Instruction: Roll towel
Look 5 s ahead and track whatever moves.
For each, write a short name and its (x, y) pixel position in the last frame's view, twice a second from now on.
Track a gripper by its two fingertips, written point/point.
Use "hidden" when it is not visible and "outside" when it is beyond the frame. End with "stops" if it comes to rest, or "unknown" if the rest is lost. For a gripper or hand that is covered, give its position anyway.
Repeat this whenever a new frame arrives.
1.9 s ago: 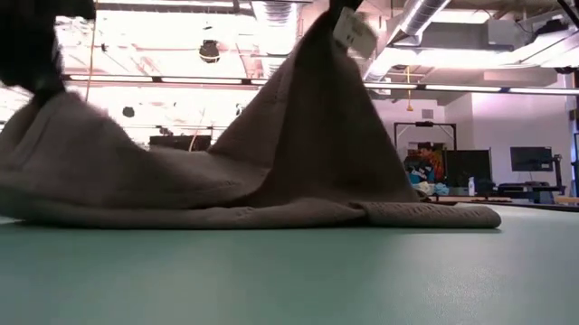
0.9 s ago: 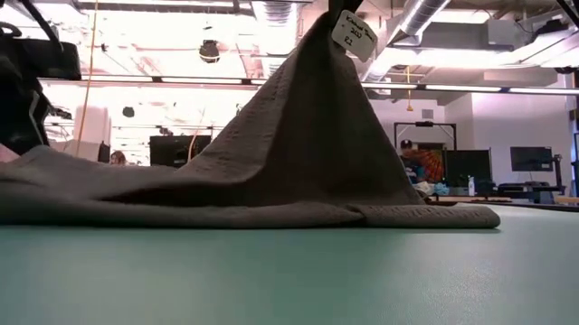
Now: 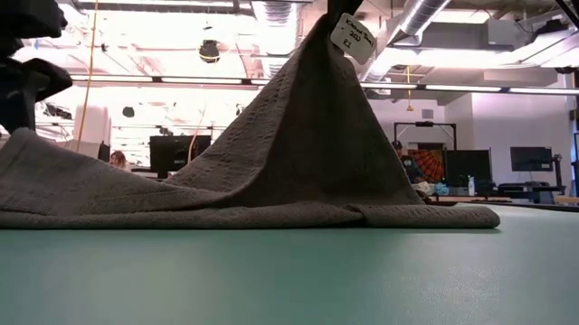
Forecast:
grey-brown towel: (252, 162) (252, 162) (252, 162) (252, 162) (252, 162) (252, 162) (252, 162) (244, 153) (281, 137) (303, 134) (303, 153)
robot's left gripper: (34, 132)/(2, 127) (59, 81)/(25, 79) (38, 102)/outside outside outside (0, 182)/outside (5, 184)/(3, 184) (87, 42)/(87, 42) (127, 23)/(127, 23) (131, 12)/(131, 12) (151, 24)/(151, 24)
robot's right gripper: (332, 30)/(333, 31) (332, 31)/(333, 31) (333, 31)/(334, 32) (332, 32)/(334, 33) (332, 32)/(334, 33) (333, 32)/(335, 33) (333, 32)/(335, 33) (339, 19)/(341, 20) outside outside (382, 34)/(383, 34)

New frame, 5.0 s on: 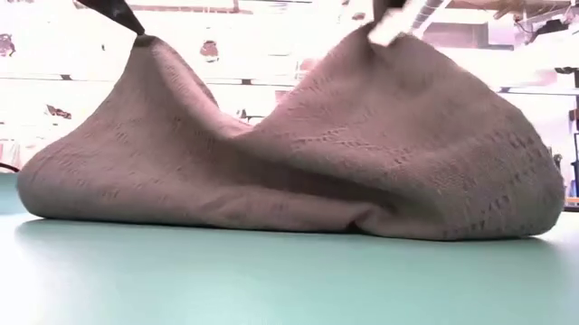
grey-brown towel: (303, 153) (305, 166) (307, 178) (305, 184) (301, 188) (303, 192) (303, 196) (301, 204) (299, 211) stops
robot's left gripper: (151, 24)/(151, 24) (182, 70)/(182, 70) (203, 95)/(203, 95) (203, 116)/(203, 116) (202, 112)/(202, 112) (223, 126)/(223, 126) (227, 133)/(227, 133) (229, 133)/(229, 133) (240, 125)/(240, 123) (234, 147)/(234, 147) (244, 175)/(244, 175)
robot's right gripper: (382, 34)/(383, 34) (420, 79)/(421, 79) (409, 107)/(410, 107) (397, 120)/(398, 120) (398, 139)/(399, 139) (405, 143)/(405, 143) (401, 150)/(402, 149) (398, 153)/(404, 149) (383, 150)/(394, 145) (349, 159)/(357, 157) (353, 166)/(354, 166)

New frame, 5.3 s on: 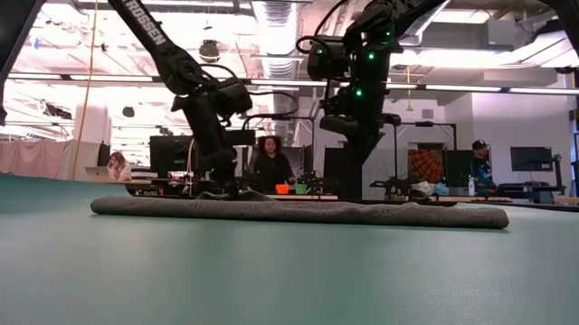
robot's left gripper: (239, 191)/(239, 191) (242, 161)/(242, 161) (234, 51)/(234, 51) (210, 74)/(210, 74) (194, 118)/(194, 118) (178, 167)/(178, 167) (159, 202)/(159, 202) (155, 206)/(155, 206) (112, 215)/(112, 215) (106, 195)/(106, 195) (151, 100)/(151, 100)
robot's right gripper: (353, 166)/(354, 166) (358, 167)/(360, 167) (351, 122)/(351, 122) (396, 142)/(397, 143) (411, 195)/(412, 195) (424, 215)/(425, 216) (423, 190)/(424, 191) (401, 200)/(402, 200) (463, 250)/(464, 250) (486, 229)/(487, 229) (506, 154)/(506, 155)

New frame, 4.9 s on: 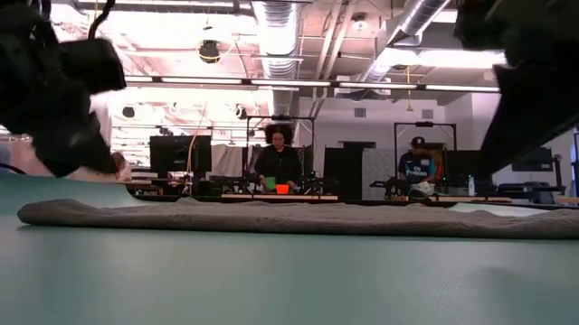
grey-brown towel: (306, 219) (306, 219) (306, 219) (306, 219) (303, 219) (300, 219) (297, 218) (295, 216) stops
robot's left gripper: (123, 150)/(123, 150) (179, 70)/(179, 70) (205, 73)/(205, 73) (256, 91)/(256, 91) (273, 96)/(273, 96) (262, 119)/(262, 118) (240, 134)/(240, 134) (257, 160)/(257, 160) (280, 183)/(280, 183) (284, 186)/(284, 186) (287, 194)/(287, 194)
robot's right gripper: (480, 170)/(482, 171) outside/(558, 124) outside/(563, 164) outside/(548, 208) outside/(571, 237) outside (564, 209)/(564, 209) (528, 177)/(528, 177) (503, 161)/(503, 161) stops

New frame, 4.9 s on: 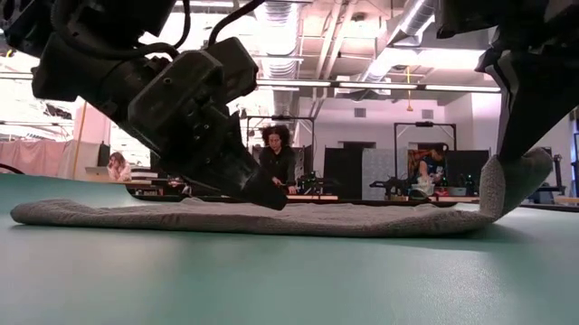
grey-brown towel: (291, 214) (285, 208) (268, 186) (254, 181) (228, 208) (222, 215) stops
robot's left gripper: (287, 188)/(287, 188) (284, 220)/(284, 220) (283, 222)/(283, 222) (282, 223)/(282, 223) (283, 209)/(283, 209) (234, 121)/(234, 121) (146, 143)/(146, 143) (131, 171)/(131, 171) (134, 170)/(134, 170) (136, 169)/(136, 169) (140, 167)/(140, 167)
robot's right gripper: (507, 161)/(507, 161) (507, 139)/(507, 139) (322, 50)/(322, 50) (251, 24)/(251, 24) (227, 52)/(227, 52) (243, 69)/(245, 72) (217, 102)/(218, 105) (193, 185)/(195, 174) (195, 193)/(197, 182) (194, 194)/(198, 185) (188, 190)/(193, 181)

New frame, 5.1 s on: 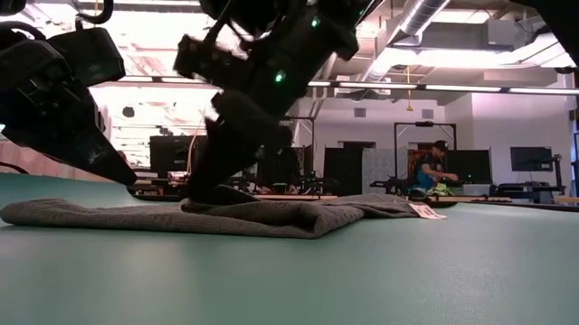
grey-brown towel: (222, 216) (222, 216) (218, 210) (214, 204) (207, 197) (196, 188) (187, 181) (183, 179) (179, 176) (175, 174) (154, 188)
robot's left gripper: (140, 167)/(140, 167) (138, 168)/(138, 168) (137, 170)/(137, 170) (137, 169)/(137, 169) (124, 211)/(124, 211) (124, 230)/(124, 230) (125, 231)/(125, 231) (125, 231)/(125, 231) (130, 164)/(130, 164) (38, 163)/(38, 163) (35, 194)/(35, 194)
robot's right gripper: (182, 195)/(188, 186) (191, 205)/(194, 194) (200, 210)/(201, 204) (205, 182)/(205, 182) (173, 112)/(173, 112) (132, 40)/(133, 40) (97, 5)/(97, 6) outside outside outside (42, 55)/(42, 56)

